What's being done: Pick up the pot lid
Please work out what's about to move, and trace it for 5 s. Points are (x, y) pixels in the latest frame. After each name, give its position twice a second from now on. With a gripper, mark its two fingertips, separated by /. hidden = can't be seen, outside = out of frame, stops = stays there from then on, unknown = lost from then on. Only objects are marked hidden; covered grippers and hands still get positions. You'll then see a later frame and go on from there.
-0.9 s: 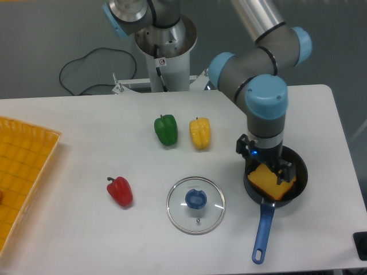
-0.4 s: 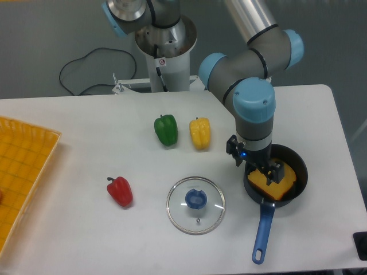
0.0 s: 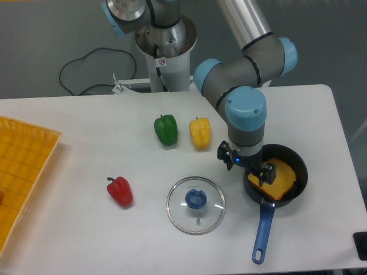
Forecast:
glass pot lid with blue knob: (196, 205) (196, 205) (196, 205) (196, 205) (196, 205) (196, 205) (196, 205) (196, 205) (194, 204) (193, 202) (193, 196)
gripper: (261, 183)/(231, 169) (249, 182)/(218, 175) (233, 192)/(202, 185) (220, 199)/(190, 189) (213, 203)/(183, 194) (212, 204)/(183, 195) (212, 204)/(183, 195) (208, 204)/(180, 195) (208, 204)/(180, 195) (201, 201)/(187, 196) (201, 195)/(186, 189)

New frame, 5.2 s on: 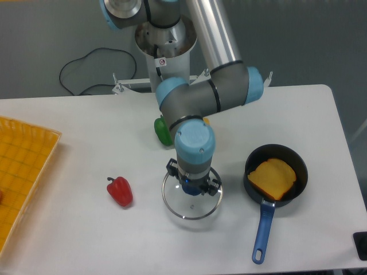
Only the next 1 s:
glass pot lid with blue knob: (192, 191) (197, 178) (200, 168)
gripper: (200, 191)/(186, 184) (203, 175)/(189, 167) (209, 167)/(196, 157)

